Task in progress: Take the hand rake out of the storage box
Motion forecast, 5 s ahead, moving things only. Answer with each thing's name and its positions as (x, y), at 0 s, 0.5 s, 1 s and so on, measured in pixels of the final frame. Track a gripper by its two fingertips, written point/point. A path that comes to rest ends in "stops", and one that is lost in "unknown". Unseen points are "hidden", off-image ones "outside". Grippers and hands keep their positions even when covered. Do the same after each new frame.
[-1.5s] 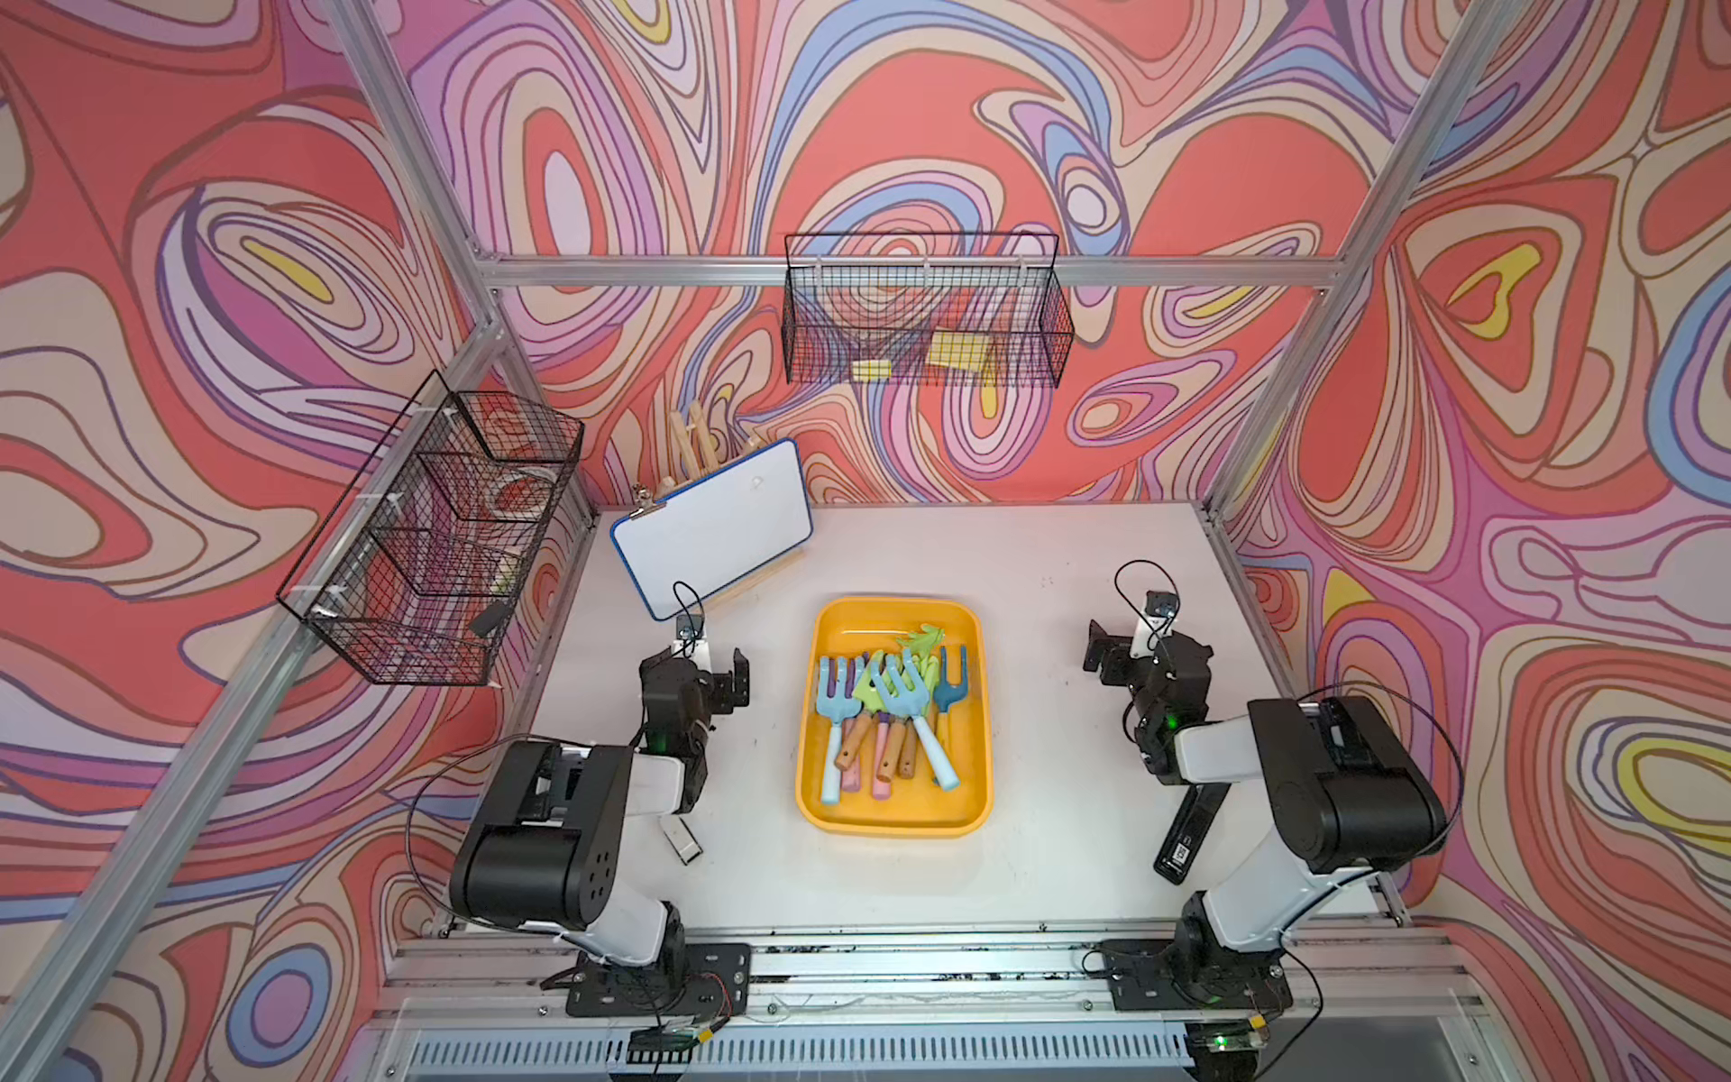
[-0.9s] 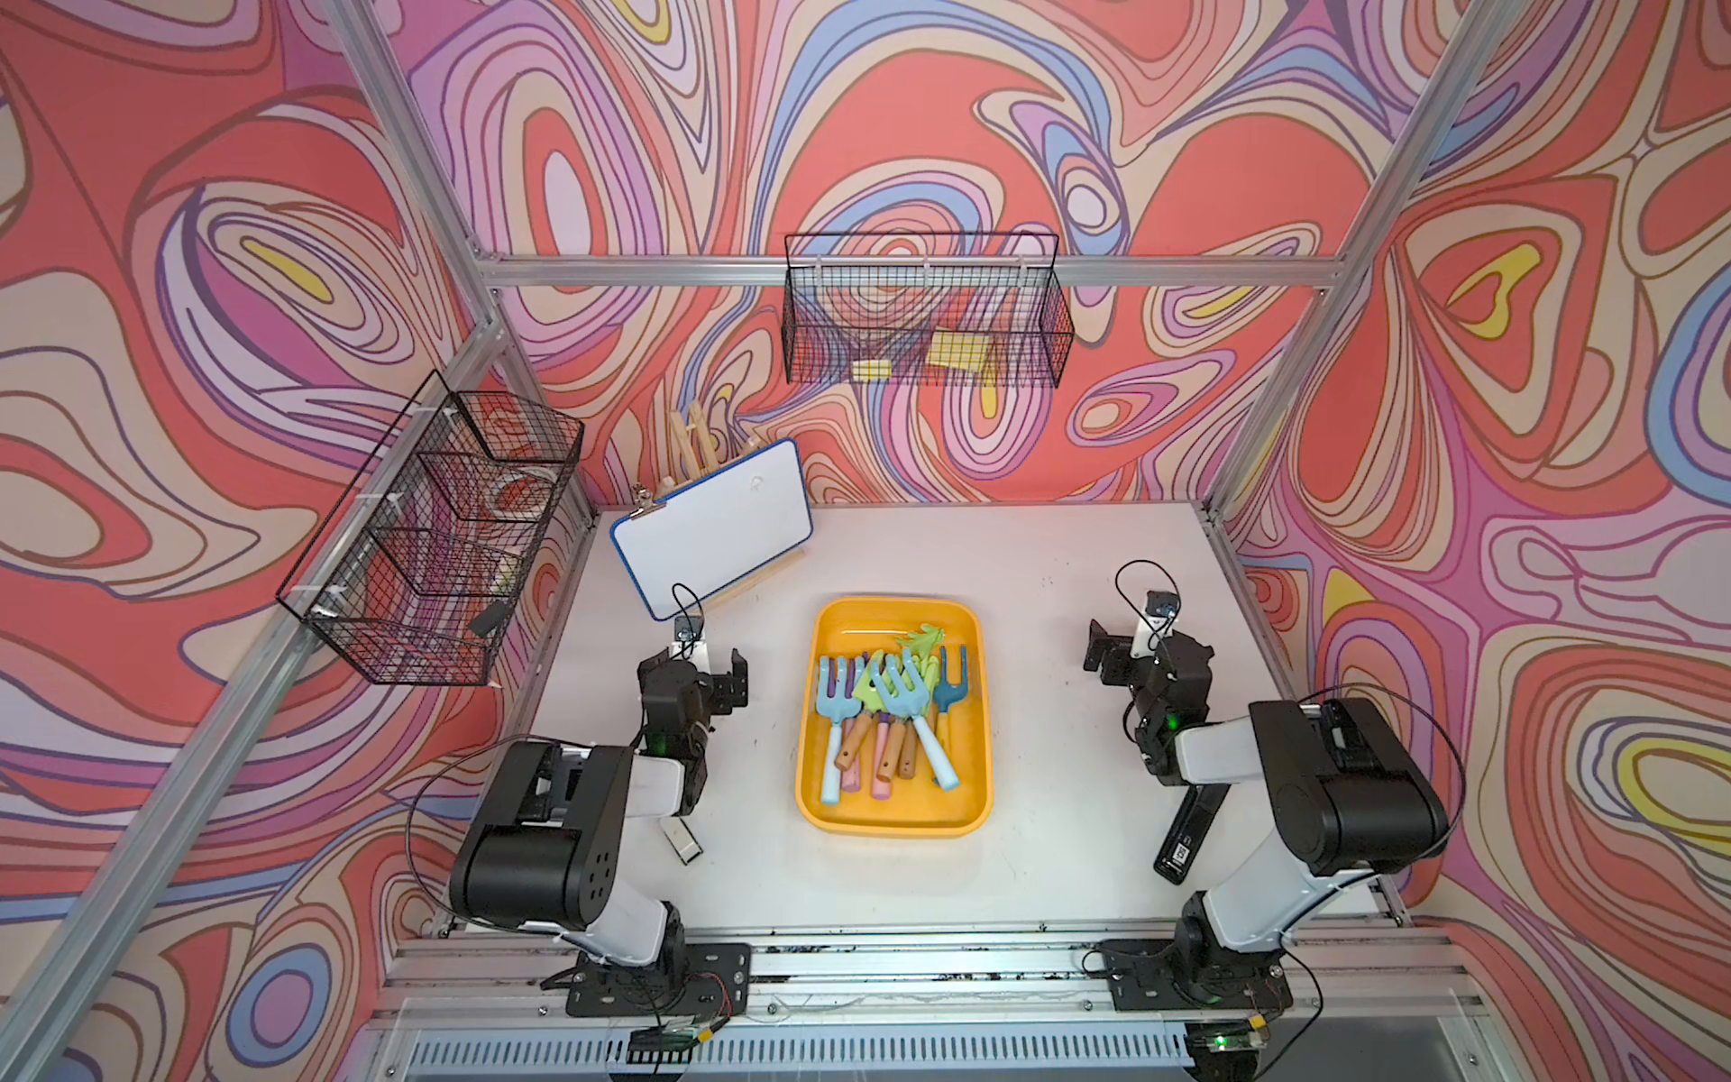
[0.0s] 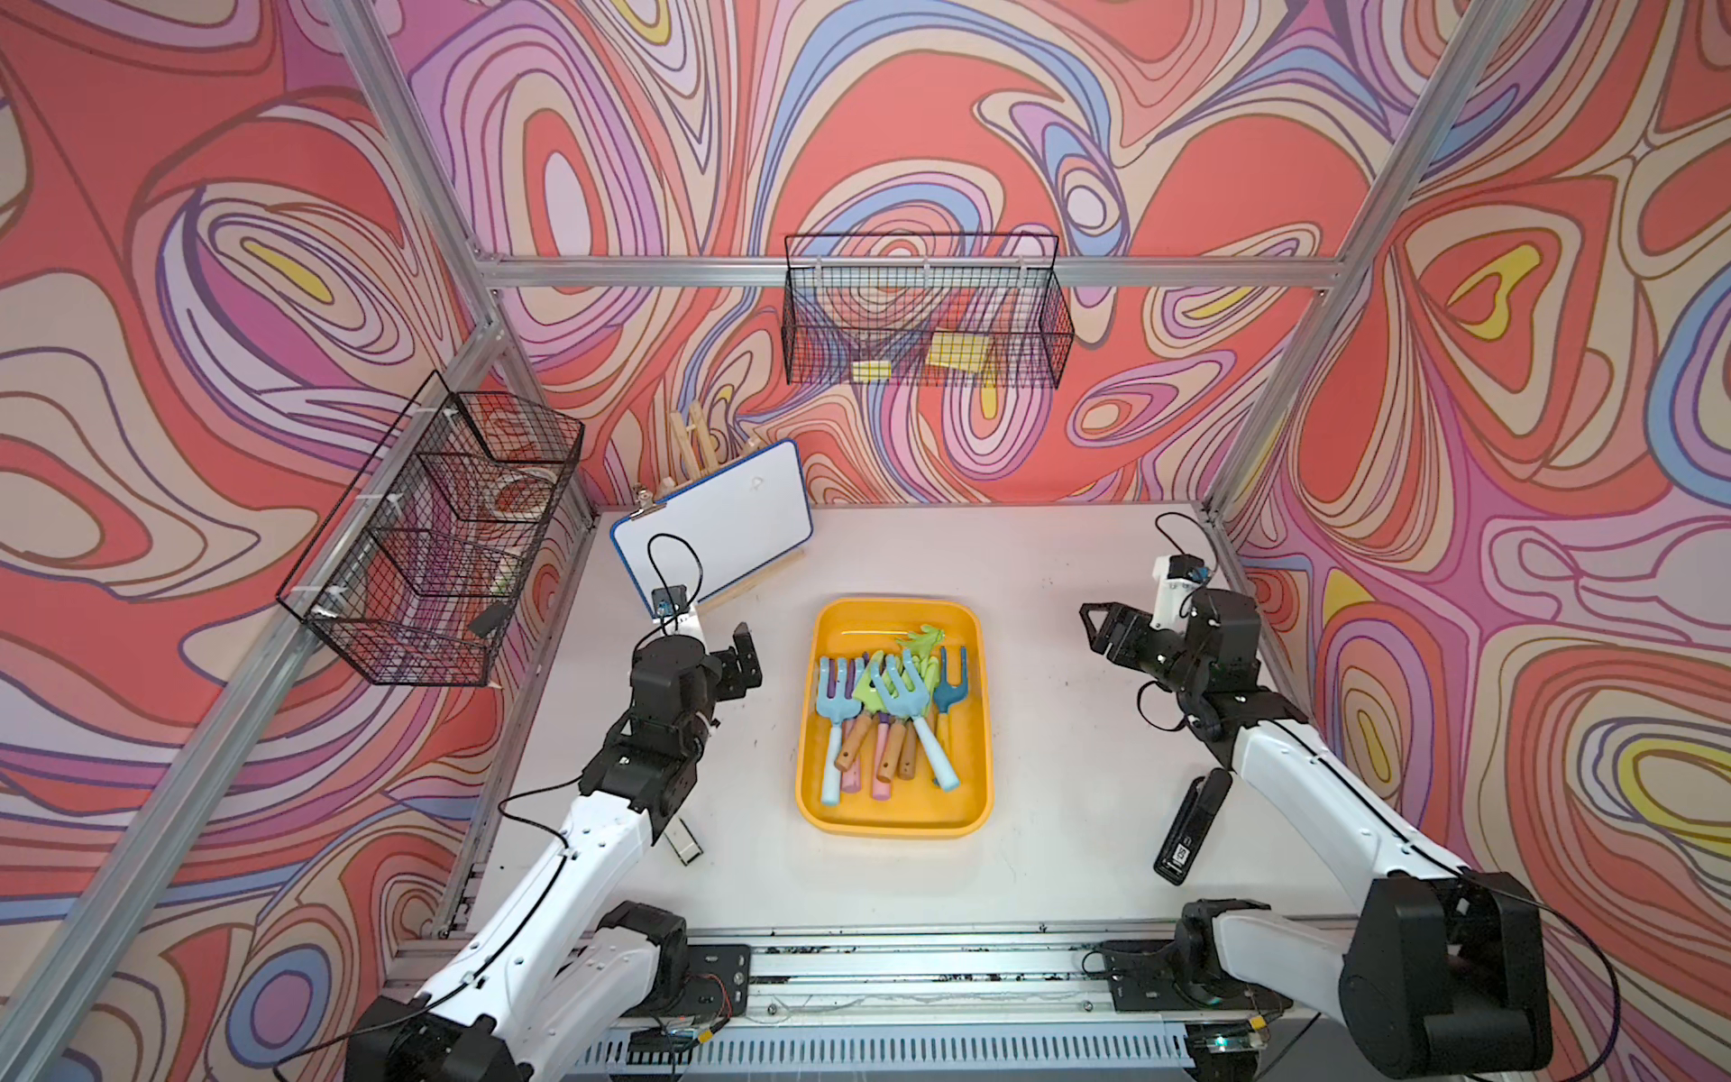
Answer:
yellow storage box: (895, 714) (895, 714) (895, 714) (897, 714) (913, 710) (941, 703) stops
light blue hand rake: (917, 714) (917, 714) (917, 714) (919, 714) (933, 710) (958, 701) stops
green rake with wooden handle: (863, 709) (863, 709) (863, 709) (865, 709) (879, 706) (904, 700) stops
green rake with wooden handle: (895, 711) (895, 711) (895, 711) (897, 711) (912, 708) (939, 703) stops
robot's left gripper: (677, 634)/(744, 624) (745, 695)/(788, 690) (764, 714)/(803, 710) (774, 718)/(814, 715) (778, 706)/(817, 702) (795, 698)/(837, 695) (805, 647)/(862, 656) (803, 662)/(849, 670) stops
robot's right gripper: (1083, 607)/(1121, 619) (983, 670)/(1012, 672) (968, 687)/(993, 688) (967, 695)/(982, 696) (993, 690)/(1000, 690) (1035, 685)/(1041, 687) (1010, 670)/(1024, 671) (1007, 672)/(1033, 672) (988, 689)/(1020, 680) (976, 708)/(1003, 697) (965, 717)/(990, 705)

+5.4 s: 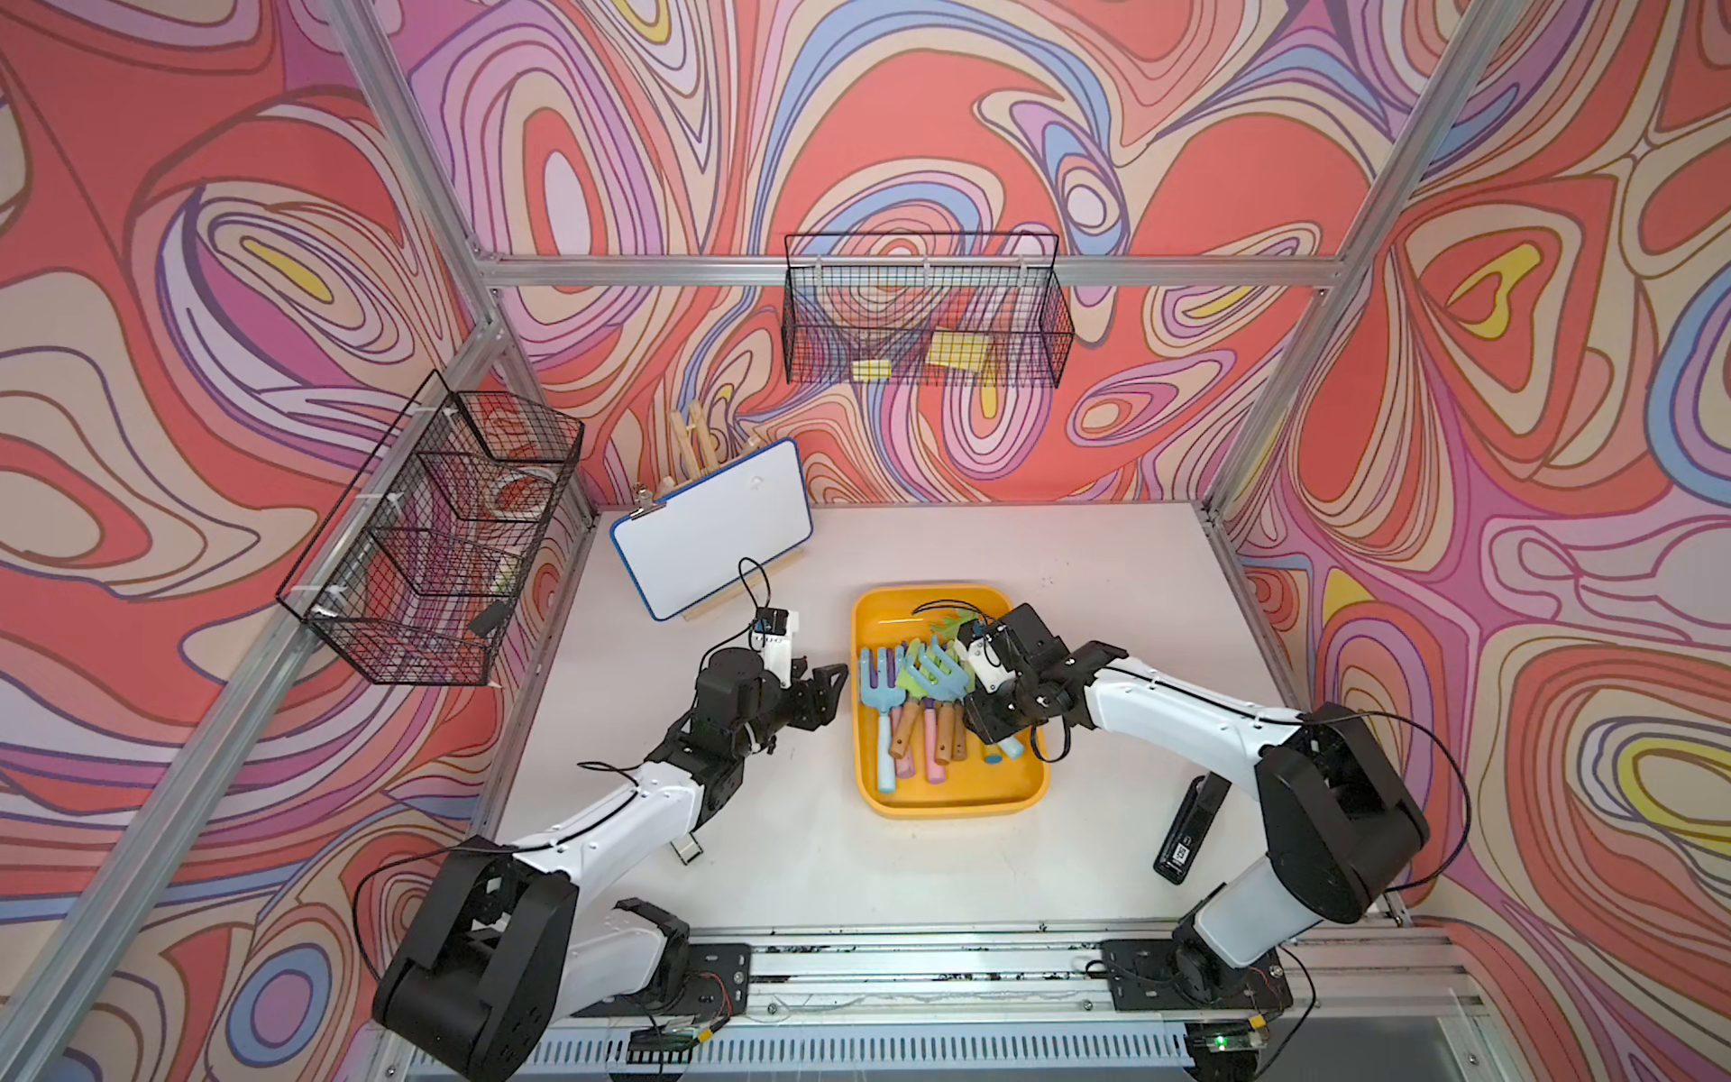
light blue hand rake: (966, 692) (964, 694) (965, 689) (982, 657) (1020, 617) (1047, 595) (1054, 580) (1043, 584) (1036, 597) stops
robot's right gripper: (965, 724)/(989, 712) (963, 730)/(986, 718) (967, 723)/(980, 717) (983, 691)/(998, 685) (1023, 656)/(1039, 652) (1065, 633)/(1082, 632) (1056, 608)/(1071, 607) (1044, 612)/(1058, 612) (1036, 626)/(1049, 626) (1026, 626)/(1046, 628) (1027, 617)/(1063, 622)

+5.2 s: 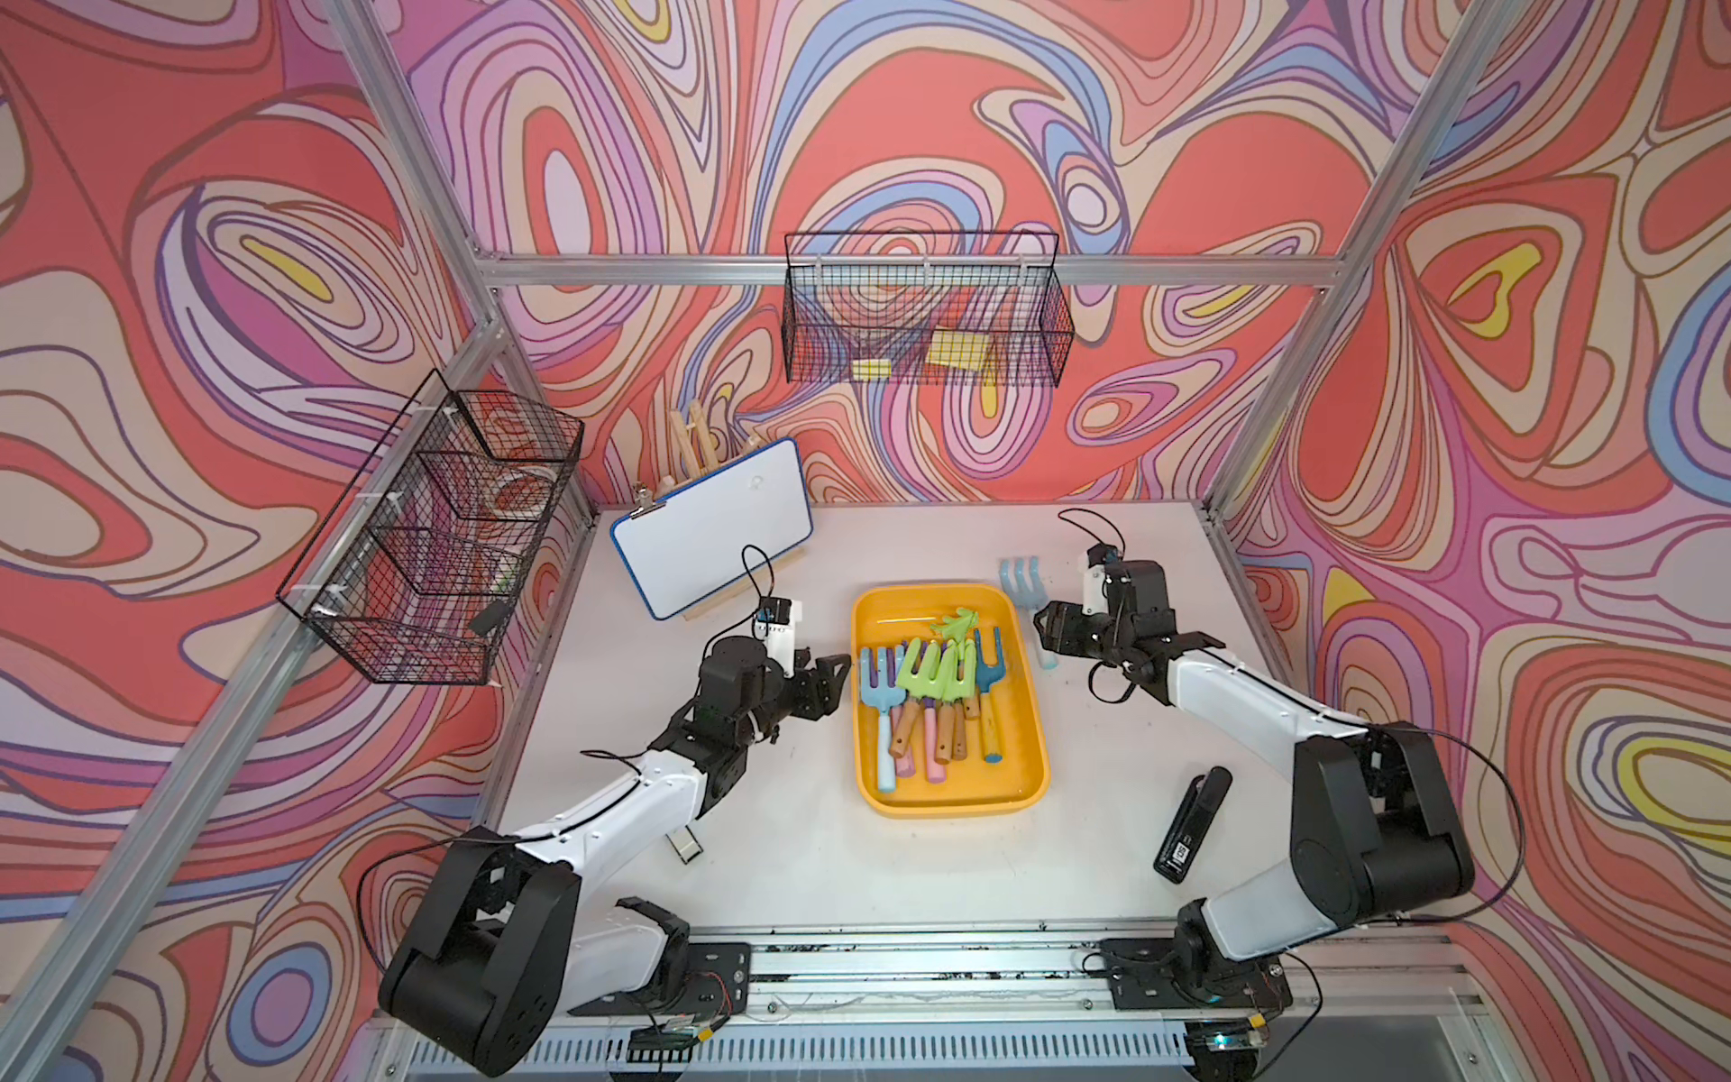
green rake with wooden handle: (912, 692) (912, 692) (912, 692) (912, 692) (912, 692) (912, 692) (912, 692) (912, 692) (912, 688) (909, 673) (904, 649)
robot's left gripper: (811, 655)/(850, 661) (810, 662)/(850, 670) (849, 689)/(886, 702) (875, 717)/(913, 737) (875, 727)/(911, 746) (898, 720)/(926, 733) (904, 710)/(931, 723) (900, 714)/(928, 728) (905, 715)/(920, 723) (904, 694)/(920, 701) (882, 672)/(899, 679)

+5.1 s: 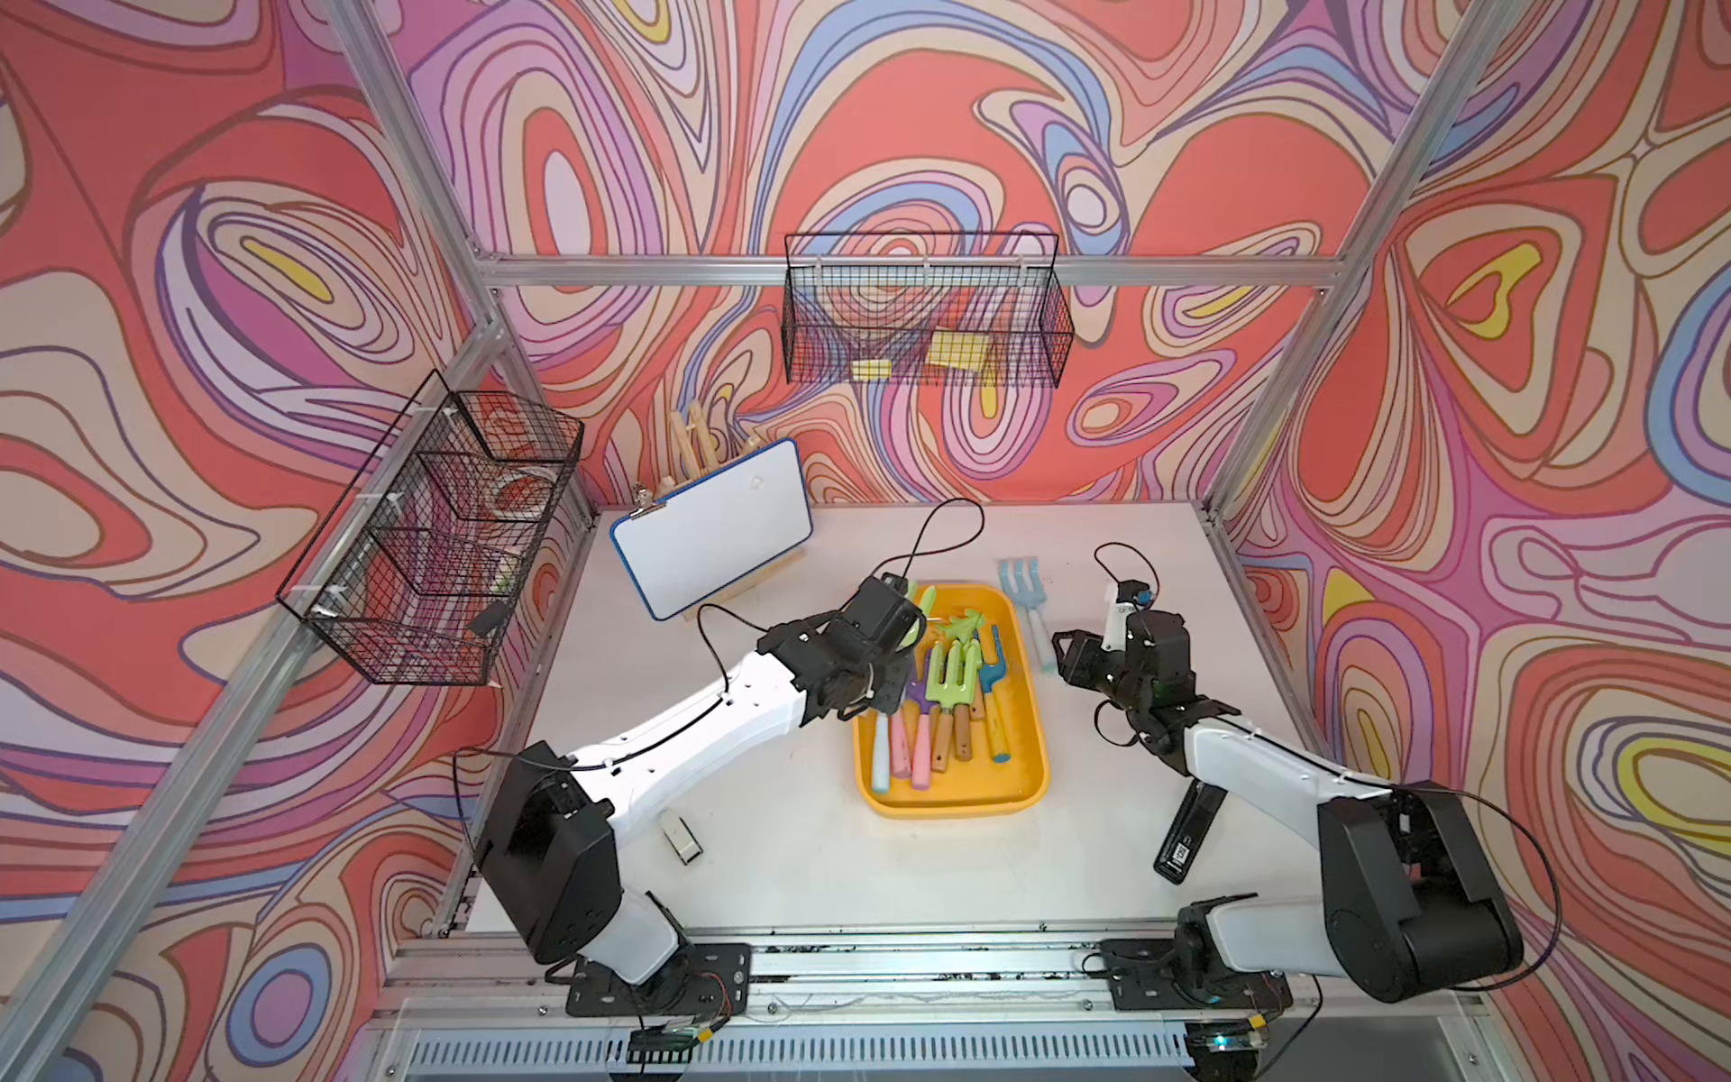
green rake with wooden handle: (903, 644) (819, 619) (804, 617) (814, 619) (821, 619) stops
robot's left gripper: (872, 667)/(890, 674) (802, 642)/(820, 645) (796, 649)/(812, 652) (803, 646)/(819, 648) (814, 636)/(830, 637) (823, 643)/(837, 644) (824, 645)/(839, 646) (821, 645)/(845, 646) (813, 652)/(841, 654) (816, 647)/(847, 653) (847, 664)/(882, 674)

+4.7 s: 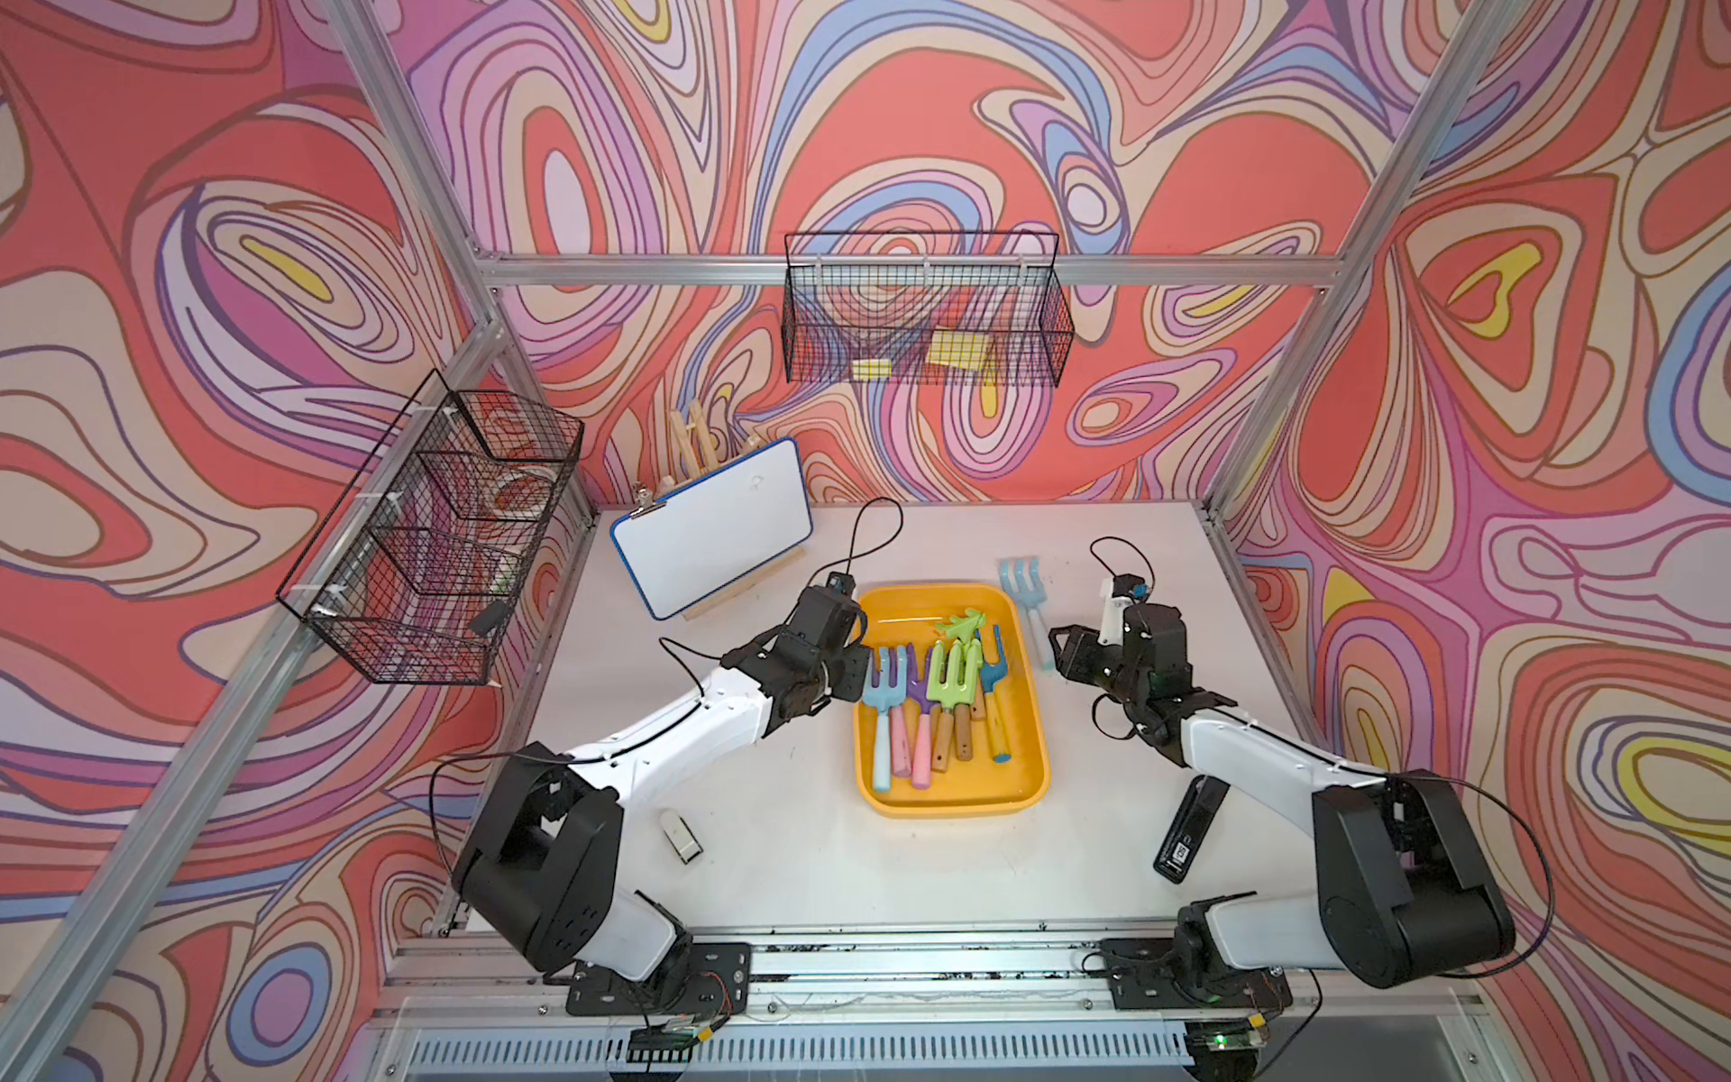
green rake with wooden handle: (947, 703) (947, 703) (947, 703) (947, 703) (947, 703) (956, 706) (958, 702) (959, 693) (953, 675) (940, 650) (906, 642)
robot's left gripper: (827, 654)/(862, 662) (870, 677)/(903, 689) (910, 711)/(937, 721) (936, 721)/(959, 730) (940, 725)/(962, 733) (943, 725)/(970, 735) (950, 724)/(965, 729) (947, 720)/(962, 727) (937, 692)/(952, 699) (917, 673)/(933, 680) (884, 670)/(901, 677)

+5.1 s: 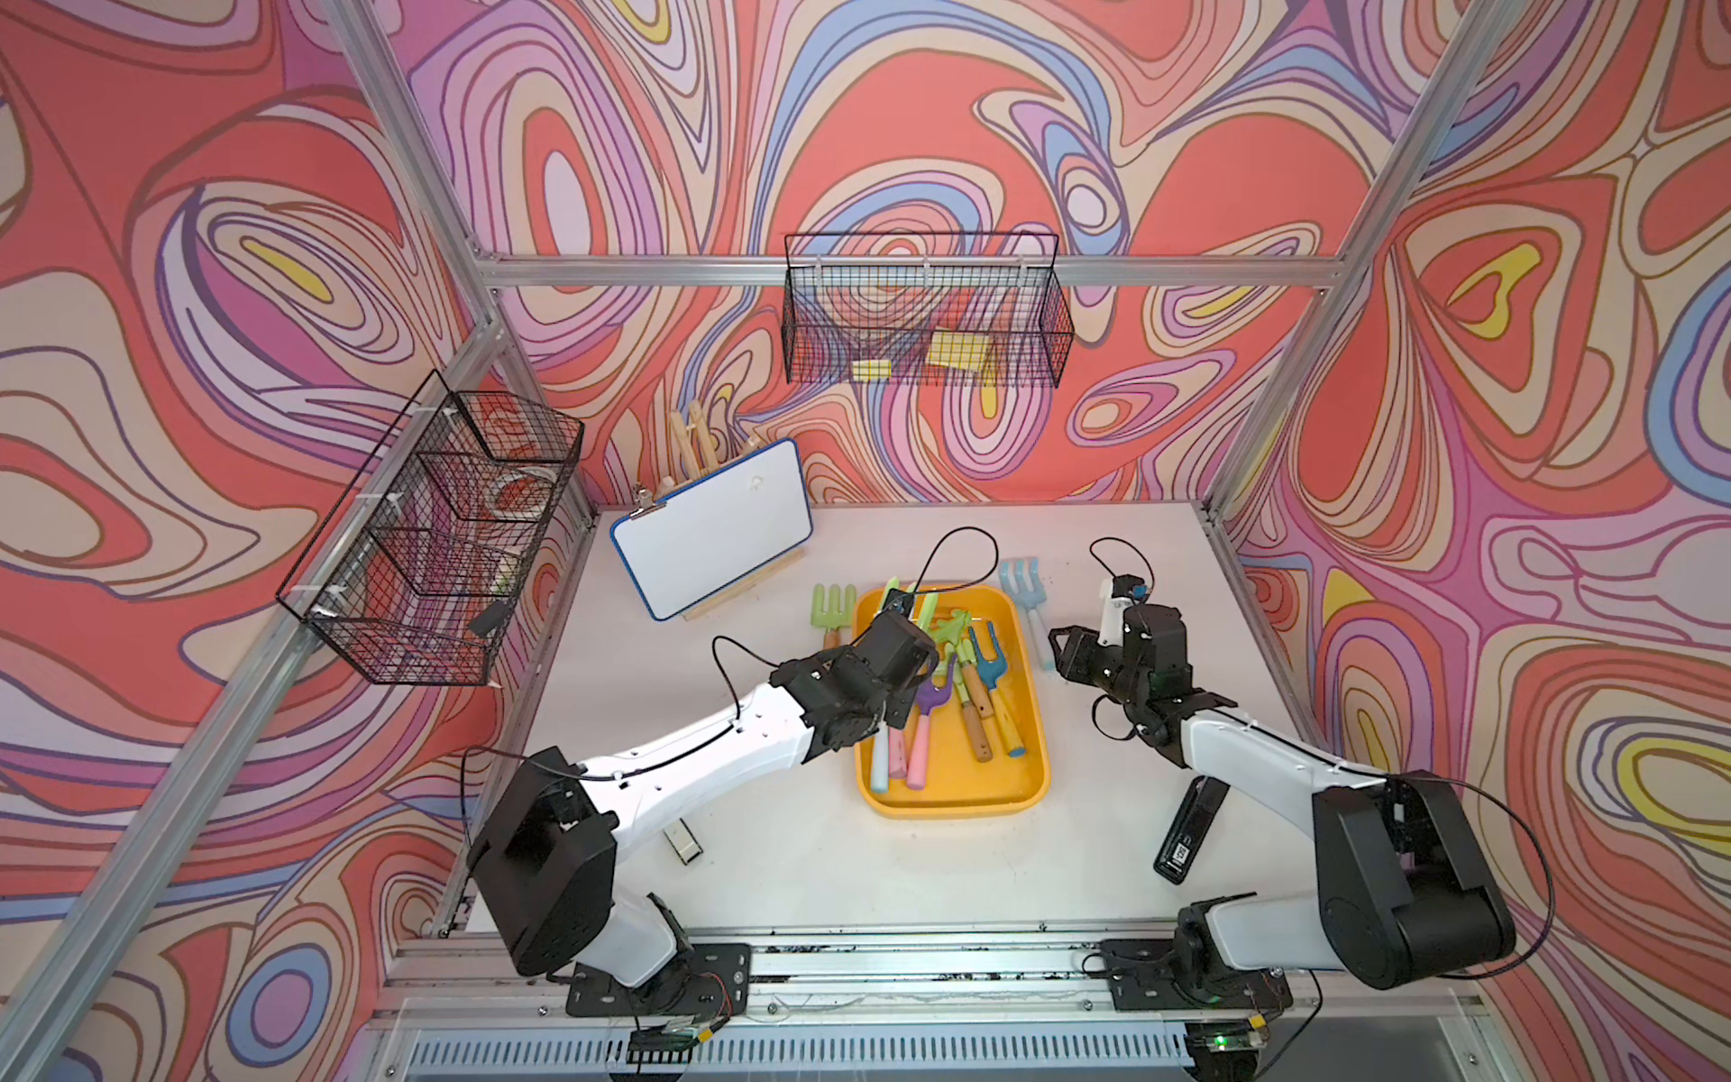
green rake with wooden handle: (901, 641) (844, 630) (811, 628) (792, 622) (793, 617) (798, 618) (803, 619) (805, 621) (800, 621) (791, 619) (786, 619)
robot's left gripper: (877, 669)/(894, 675) (826, 659)/(843, 663) (786, 665)/(803, 668) (786, 639)/(801, 641) (786, 629)/(801, 629) (795, 634)/(809, 634) (798, 637)/(813, 637) (794, 638)/(819, 639) (788, 639)/(814, 639) (782, 642)/(797, 642) (774, 644)/(798, 645)

